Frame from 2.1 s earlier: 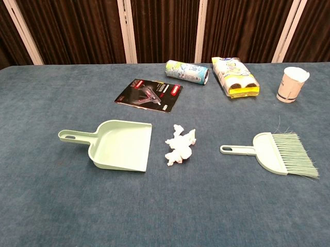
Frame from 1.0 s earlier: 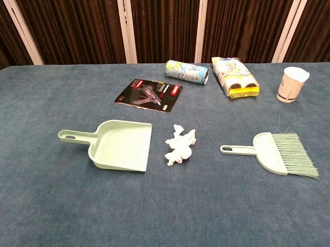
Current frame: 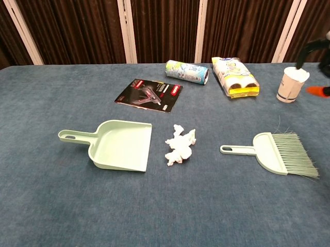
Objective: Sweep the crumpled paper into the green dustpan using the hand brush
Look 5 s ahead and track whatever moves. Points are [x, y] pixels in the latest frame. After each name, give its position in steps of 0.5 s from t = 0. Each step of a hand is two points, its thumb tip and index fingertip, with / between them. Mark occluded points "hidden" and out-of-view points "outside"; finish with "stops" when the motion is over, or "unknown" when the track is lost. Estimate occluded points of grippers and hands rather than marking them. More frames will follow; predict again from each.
green hand brush: [278, 154] [278, 154] [278, 154] [278, 154] [278, 154] [278, 154] [278, 154] [256, 122] [261, 89] [271, 79] [275, 81]
left robot hand: outside outside outside outside outside outside outside outside outside [6, 108]/[19, 83] [36, 127]/[48, 105]
right robot hand: [307, 90]/[298, 68] [260, 117]/[255, 103] [248, 140]/[244, 126] [247, 150]/[243, 136] [246, 155]/[242, 140] [248, 155]/[244, 141] [249, 155]/[248, 144] [239, 112]/[240, 102] [249, 77]/[251, 65] [260, 67]/[263, 55] [265, 69]/[268, 58]

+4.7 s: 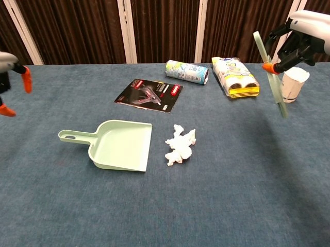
green hand brush: [274, 79] [275, 83] [276, 84] [273, 86] [270, 89] [266, 97] [261, 110] [261, 123] [236, 128] [206, 121] [178, 105]
green dustpan: [115, 145] [115, 145] [116, 144] [119, 143] [127, 142] [138, 142] [141, 142] [144, 143] [150, 142] [157, 141] [162, 142]
crumpled white paper: [180, 146] [180, 146] [180, 146] [180, 146] [180, 146] [181, 146] [181, 146] [182, 146] [185, 145] [186, 145] [165, 145]
left robot hand: [14, 115]/[28, 92] [51, 135]/[62, 114] [67, 139]/[75, 124] [79, 140]/[86, 128] [88, 137]/[94, 125] [100, 136]/[105, 124] [103, 136]/[108, 125] [105, 137]/[110, 126] [111, 136]/[116, 125] [119, 136]/[124, 124] [123, 137]/[127, 125]
right robot hand: [263, 66]/[266, 55] [267, 70]/[269, 61] [268, 72]/[268, 64] [266, 74]/[265, 66] [263, 77]/[262, 69] [260, 83]/[260, 76] [258, 94]/[257, 87] [255, 105]/[255, 98] [229, 109]/[230, 102] [202, 100]/[206, 94] [181, 82]/[188, 77]

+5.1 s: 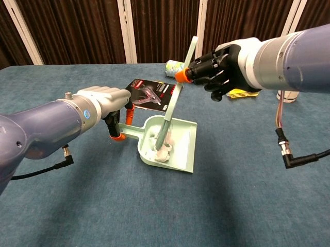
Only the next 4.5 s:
green hand brush: [172, 101] [214, 108] [219, 121] [196, 105] [202, 92] [239, 76] [313, 83] hidden [326, 151] [326, 151]
green dustpan: [162, 143] [160, 142] [164, 145] [169, 146] stops
crumpled white paper: [160, 145] [158, 145] [161, 148] [166, 148] stops
left robot hand: [124, 137]/[128, 126] [122, 137]/[126, 126] [125, 140]/[129, 128] [131, 141]/[134, 129] [124, 145]/[133, 115] [101, 124]/[115, 89] [36, 93]/[53, 50] outside outside outside
right robot hand: [176, 77]/[184, 73] [215, 86]/[219, 81] [221, 100]/[226, 93] [199, 81]/[205, 77] [205, 67]/[212, 64] [240, 53]/[248, 47] outside outside outside outside

